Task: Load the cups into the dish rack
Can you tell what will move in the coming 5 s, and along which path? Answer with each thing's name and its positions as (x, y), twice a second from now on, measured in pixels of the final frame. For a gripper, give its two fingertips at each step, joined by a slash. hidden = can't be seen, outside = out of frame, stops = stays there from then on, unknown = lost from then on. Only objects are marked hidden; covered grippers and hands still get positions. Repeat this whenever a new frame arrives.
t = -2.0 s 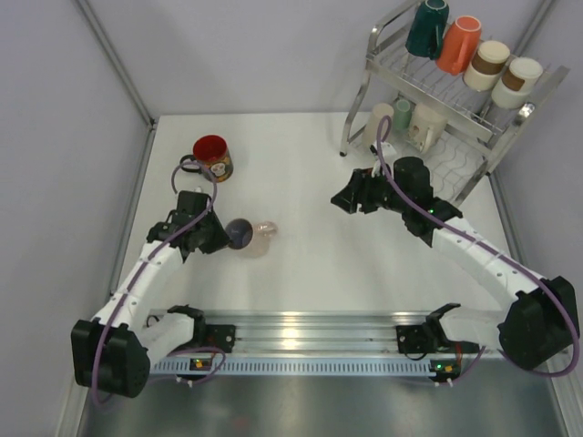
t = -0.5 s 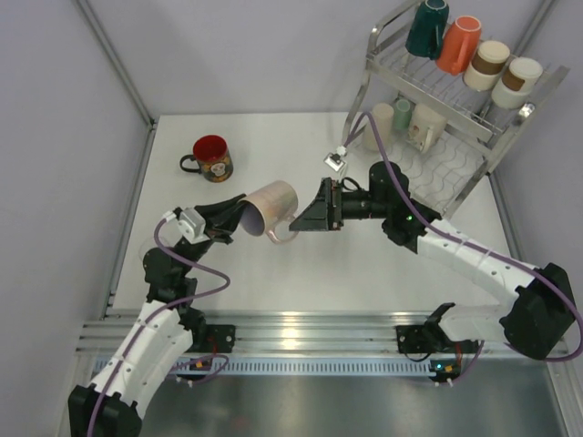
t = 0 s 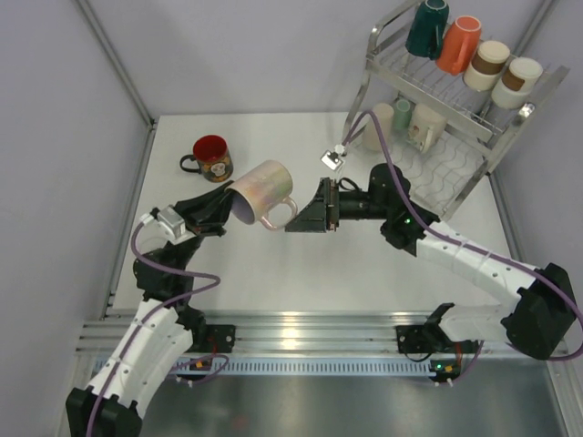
pink iridescent mug: (262, 193) (259, 188) (261, 194) (271, 190) (288, 180) (333, 182) (374, 198) (348, 193) (344, 185) (345, 184) (347, 180)
robot's left gripper: (233, 181)/(235, 183) (232, 178)/(234, 180) (229, 185)/(231, 187) (215, 178)/(234, 195) (203, 149)/(233, 160) (204, 173)/(233, 166) (201, 178)/(231, 172) (221, 182)/(248, 179) (268, 175)/(288, 174) (316, 190)/(334, 185) (340, 188)/(344, 186)
robot's right gripper: (285, 228)/(290, 226) (262, 223)/(259, 225) (259, 230)/(257, 232) (266, 225)/(265, 226) (277, 216)/(279, 216) (336, 205)/(341, 206) (384, 187)/(384, 187) (369, 189)/(369, 189) (358, 193)/(360, 193) (369, 188)/(372, 189) (367, 192)/(372, 192)

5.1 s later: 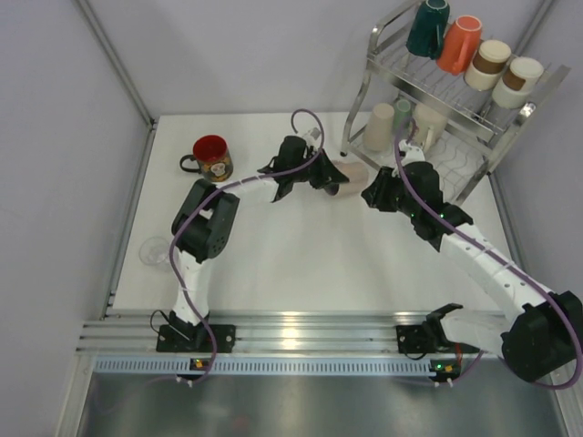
pink iridescent mug: (347, 178) (330, 182) (327, 170) (324, 163) (315, 164) (301, 232) (291, 269) (286, 283) (290, 280) (294, 271) (291, 262)
robot's left gripper: (347, 181)/(347, 181) (324, 190)/(324, 189) (317, 174)/(317, 174) (309, 166)/(309, 165) (297, 164)/(296, 163) (280, 239)/(279, 239) (263, 283)/(262, 285) (260, 297)/(258, 298) (266, 289)/(264, 291) (271, 275)/(270, 276) (282, 250)/(280, 250)
robot's right gripper: (364, 192)/(371, 193) (345, 190)/(367, 196) (339, 180)/(352, 191) (338, 195)/(352, 184) (346, 198)/(354, 174) (357, 186)/(365, 160) (318, 213)/(321, 189) (293, 234)/(294, 217) (291, 242)/(294, 229) (294, 243)/(295, 240) (297, 239)/(298, 235)

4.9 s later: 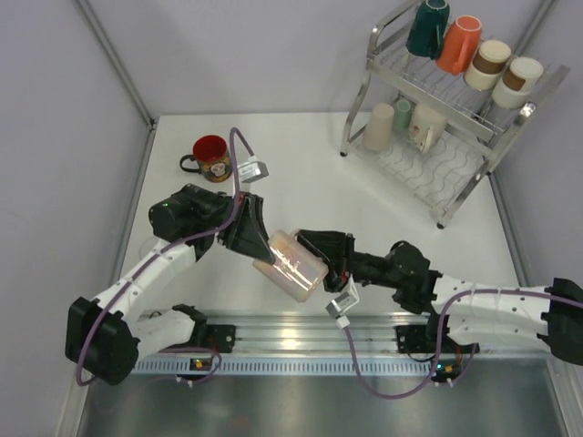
pink iridescent mug: (291, 265) (291, 243) (291, 254) (299, 221) (340, 170) (386, 157) (408, 155) (431, 159) (444, 162) (449, 163) (452, 163)
robot's left gripper: (279, 257)/(277, 258) (297, 220)/(292, 216) (295, 179)/(289, 173) (235, 136)/(259, 130) (213, 173)/(242, 164) (220, 190)/(249, 183) (218, 193)/(247, 187) (216, 196)/(245, 191) stops
robot's right gripper: (296, 239)/(298, 235) (302, 231)/(304, 227) (304, 243)/(305, 238) (306, 222)/(309, 217) (347, 194)/(352, 192) (382, 175)/(388, 176) (393, 172)/(397, 175) (409, 175)/(412, 179) (420, 179)/(423, 183) (423, 172)/(426, 175) (424, 173)/(427, 176)

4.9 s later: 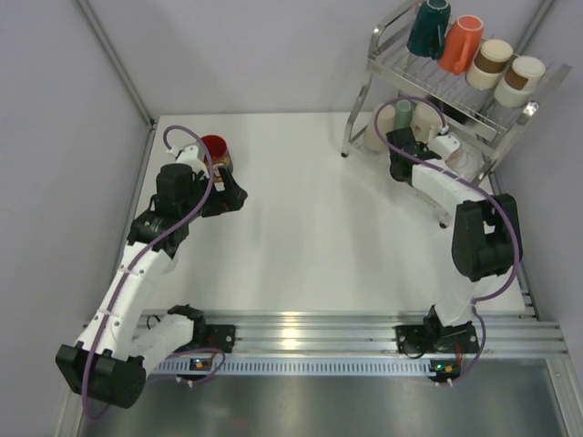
pink iridescent mug: (452, 163) (452, 163) (450, 162) (448, 161) (446, 161) (445, 161) (445, 161) (448, 160) (456, 156) (465, 153) (471, 153)
robot's left gripper: (216, 199)/(245, 194) (216, 200)/(245, 194) (216, 200)/(245, 194) (216, 200)/(245, 194) (216, 200)/(246, 195) (219, 203)/(248, 198) (224, 208)/(252, 204) stops
robot's right gripper: (423, 172)/(427, 176) (422, 178)/(426, 181) (426, 174)/(434, 181) (426, 170)/(440, 179) (421, 170)/(436, 176) (417, 176)/(417, 176) (419, 174)/(419, 174) (433, 170)/(433, 170) (442, 164)/(442, 164) (455, 156)/(455, 156) (458, 157)/(458, 157)

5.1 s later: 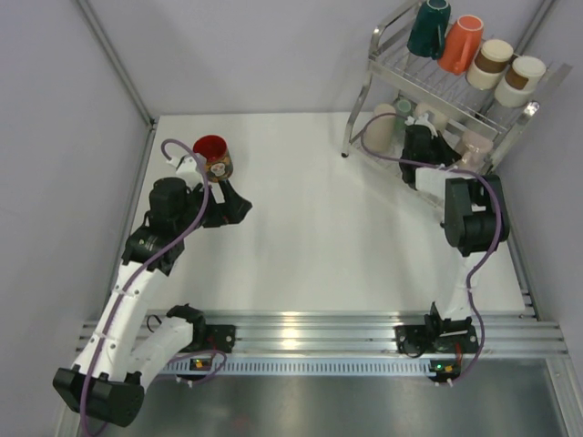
black skull mug with red interior: (211, 158) (211, 158) (211, 158) (211, 158) (211, 158) (211, 158) (211, 158) (211, 160) (205, 170) (229, 176) (255, 171)
robot's left gripper: (222, 207)/(250, 204) (220, 206)/(248, 203) (212, 200)/(242, 195) (197, 192)/(229, 185) (175, 183)/(208, 174) (190, 156)/(220, 158) (209, 143)/(231, 151) (214, 154)/(231, 161) (221, 164)/(223, 165) (240, 167)/(242, 167) (257, 157)/(258, 157)
robot's right gripper: (459, 157)/(459, 157) (460, 154)/(460, 154) (456, 149)/(456, 149) (392, 154)/(392, 154) (328, 182)/(341, 177) (306, 192)/(326, 180) (312, 189)/(332, 176) (312, 190)/(333, 177) (313, 190)/(334, 177) (315, 192)/(336, 180) (315, 196)/(332, 190)

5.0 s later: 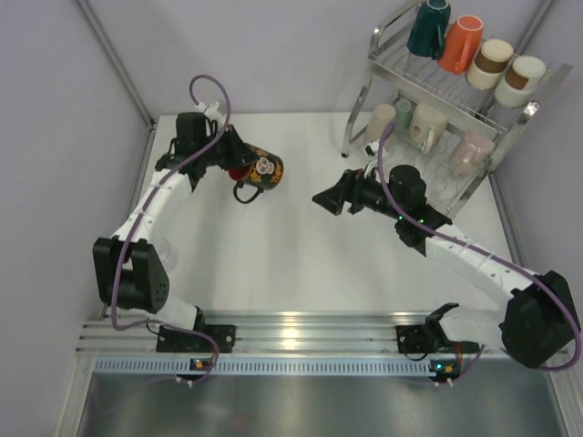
black skull mug with red interior: (257, 170) (265, 143) (267, 140) (265, 143) (265, 142) (269, 145) (291, 161) (339, 178) (385, 177) (405, 162) (425, 163)
robot's left gripper: (257, 157)/(258, 157) (255, 137)/(256, 136) (248, 134)/(248, 133) (242, 133)/(241, 133) (243, 134)/(242, 134) (245, 136)/(244, 135) (265, 155)/(255, 143) (258, 159)/(263, 147) (248, 178)/(264, 168) (244, 185)/(262, 176) (242, 183)/(261, 175)
robot's right gripper: (314, 196)/(330, 191) (291, 196)/(303, 194) (277, 182)/(289, 180) (260, 169)/(270, 165) (256, 170)/(259, 169) (259, 172)/(260, 171) (283, 186)/(284, 186) (329, 197)/(331, 198) (374, 199)/(378, 201) (392, 189)/(396, 190) (410, 188)/(414, 190)

